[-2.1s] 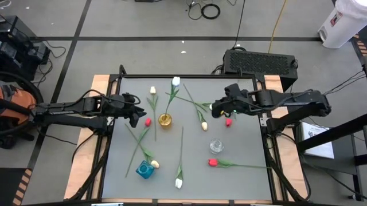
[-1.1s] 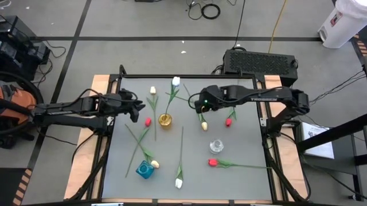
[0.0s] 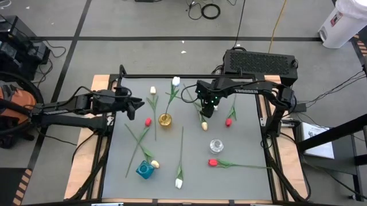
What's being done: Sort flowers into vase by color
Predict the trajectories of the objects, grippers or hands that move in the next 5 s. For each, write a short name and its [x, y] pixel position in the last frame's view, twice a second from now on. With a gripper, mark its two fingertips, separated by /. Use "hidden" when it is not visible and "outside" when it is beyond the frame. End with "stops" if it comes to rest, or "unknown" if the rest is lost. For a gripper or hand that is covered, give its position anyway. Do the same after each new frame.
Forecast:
white tulip: [196, 103] [196, 103] [196, 103] [196, 103] [196, 103] [196, 103] [197, 103] [201, 104] [206, 105] stops
peach tulip: [198, 112] [198, 112] [198, 112] [198, 112] [198, 112] [199, 112] [199, 112] [202, 111] stops
robot's right gripper: [207, 109]/[210, 104] [208, 105]/[211, 100] [203, 102]/[206, 98] [203, 104]/[206, 100] [206, 108]/[209, 104] [207, 108]/[209, 104] [209, 107]/[209, 106] [213, 108]/[213, 108] [217, 110]/[217, 110] [213, 110]/[215, 106] [215, 109]/[217, 105]

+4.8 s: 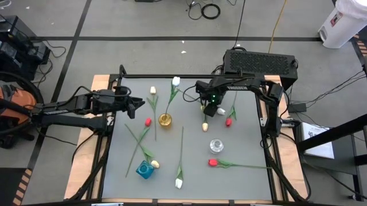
white tulip: [205, 104] [205, 104] [205, 104] [206, 105] [209, 106] [209, 98] [205, 91] [204, 85] [208, 76] [210, 68] [192, 69]
peach tulip: [205, 111] [205, 111] [205, 111] [206, 113] [208, 115] [202, 113] [189, 115] [179, 118] stops
robot's left gripper: [142, 100]/[144, 102] [142, 100]/[144, 102] [142, 100]/[144, 102] [142, 100]/[144, 102] [142, 100]/[144, 102] [142, 99]/[144, 102] [142, 99]/[144, 102] [142, 100]/[145, 103] [143, 100]/[145, 103] [145, 91]/[147, 95] [143, 85]/[143, 89]
robot's right gripper: [214, 109]/[216, 105] [215, 110]/[217, 106] [215, 111]/[217, 107] [216, 111]/[216, 111] [222, 113]/[222, 113] [220, 105]/[220, 105] [216, 97]/[216, 97] [215, 94]/[215, 94] [222, 84]/[222, 84] [221, 80]/[221, 80] [197, 85]/[197, 85]

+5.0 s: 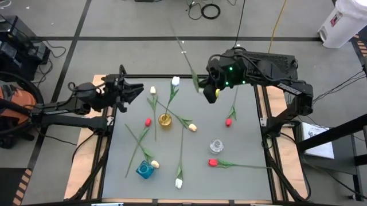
white tulip: [192, 69] [182, 76] [173, 83] [168, 87] [168, 88] [167, 87] [167, 87] [167, 88] [166, 90] [162, 101] [157, 112]
robot's left gripper: [143, 85]/[143, 89] [151, 85]/[151, 89] [161, 87]/[160, 91] [160, 84]/[159, 88] [171, 82]/[170, 86] [172, 83]/[171, 86] [171, 84]/[171, 85] [171, 84]/[171, 85] [170, 84]/[170, 84] [168, 86]/[168, 87] [166, 102]/[166, 102]
robot's right gripper: [197, 85]/[197, 85] [186, 92]/[186, 92] [176, 103]/[176, 103] [175, 104]/[175, 104] [175, 106]/[175, 106] [175, 106]/[175, 106] [175, 103]/[175, 103] [175, 103]/[175, 103] [176, 105]/[178, 100] [186, 102]/[186, 95] [187, 99]/[187, 92]

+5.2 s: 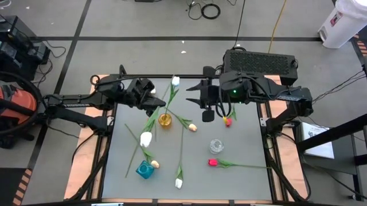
white tulip: [155, 117] [153, 115] [156, 115] [157, 114] [155, 116] [154, 117] [154, 117] [151, 114] [148, 111] [148, 111] [154, 94]
robot's left gripper: [165, 105]/[165, 105] [164, 108]/[164, 108] [169, 109]/[169, 109] [168, 107]/[168, 107] [166, 109]/[166, 108] [165, 112]/[165, 111] [165, 112]/[165, 111] [166, 111]/[165, 110] [166, 108]/[165, 106] [168, 108]/[166, 102] [169, 87]/[165, 83]
robot's right gripper: [186, 98]/[187, 91] [177, 98]/[177, 90] [171, 97]/[172, 90] [171, 97]/[172, 91] [171, 97]/[172, 91] [171, 97]/[172, 92] [172, 97]/[172, 97] [172, 98]/[172, 98] [173, 105]/[173, 105] [172, 106]/[172, 106] [178, 92]/[178, 92]

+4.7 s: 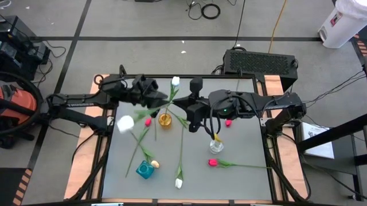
white tulip: [150, 112] [158, 82] [170, 49] [164, 61] [160, 69] [160, 70] [159, 72] [158, 77] [157, 78] [157, 80] [151, 85]
robot's left gripper: [170, 100]/[167, 95] [168, 81]/[164, 78] [166, 71]/[163, 74] [163, 70]/[161, 75] [165, 73]/[163, 78] [165, 74]/[163, 78] [165, 71]/[163, 76] [165, 71]/[163, 75] [164, 73]/[164, 74] [162, 76]/[162, 77] [156, 82]/[156, 82]
robot's right gripper: [173, 103]/[173, 103] [181, 86]/[181, 86] [180, 84]/[180, 84] [177, 93]/[177, 93] [169, 97]/[169, 97] [169, 95]/[169, 95] [171, 99]/[171, 99] [172, 103]/[172, 103] [172, 103]/[172, 103] [174, 103]/[175, 100] [189, 92]/[192, 89]

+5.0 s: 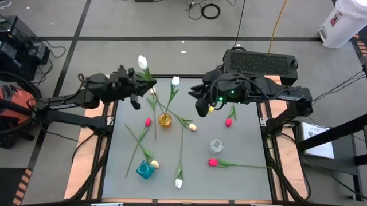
white tulip: [151, 85] [156, 91] [159, 93] [161, 93] [163, 93] [163, 93] [163, 93] [162, 90] stops
robot's left gripper: [156, 82]/[156, 82] [162, 91]/[162, 91] [162, 90]/[163, 90] [164, 89]/[164, 90] [168, 91]/[168, 91] [168, 90]/[169, 91] [168, 90]/[168, 90] [166, 87]/[167, 88] stops
robot's right gripper: [189, 92]/[192, 89] [204, 86]/[207, 83] stops

